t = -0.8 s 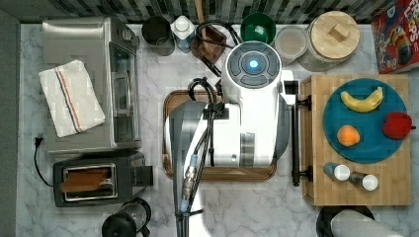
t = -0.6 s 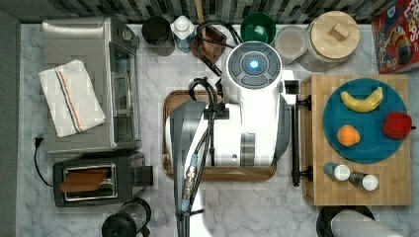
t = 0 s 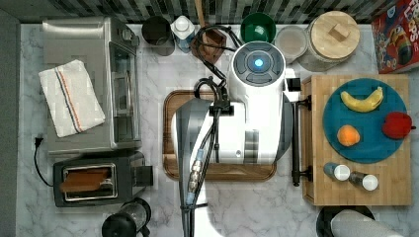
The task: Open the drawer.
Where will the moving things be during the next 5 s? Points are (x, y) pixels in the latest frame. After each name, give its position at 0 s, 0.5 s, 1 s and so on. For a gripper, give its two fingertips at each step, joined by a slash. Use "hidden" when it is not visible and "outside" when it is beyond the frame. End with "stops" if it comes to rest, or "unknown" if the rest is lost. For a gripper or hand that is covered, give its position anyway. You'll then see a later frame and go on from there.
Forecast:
gripper: (259, 119)/(233, 99) (268, 116)/(235, 111) (284, 119)/(252, 120) (304, 126)/(272, 127) (311, 118)/(279, 118) (312, 109)/(282, 109) (314, 126)/(286, 128) (303, 138)/(276, 139) (302, 141)/(275, 142) (302, 140)/(275, 136) (298, 140)/(272, 133)

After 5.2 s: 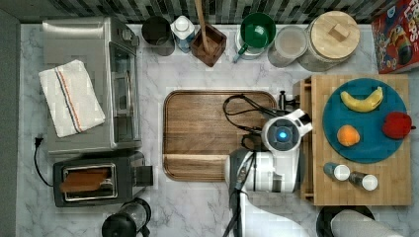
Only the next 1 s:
wooden drawer with black handle: (334, 139) (307, 139) (280, 139)
gripper: (288, 137)/(262, 131) (243, 131)/(218, 130) (231, 132)/(206, 131)

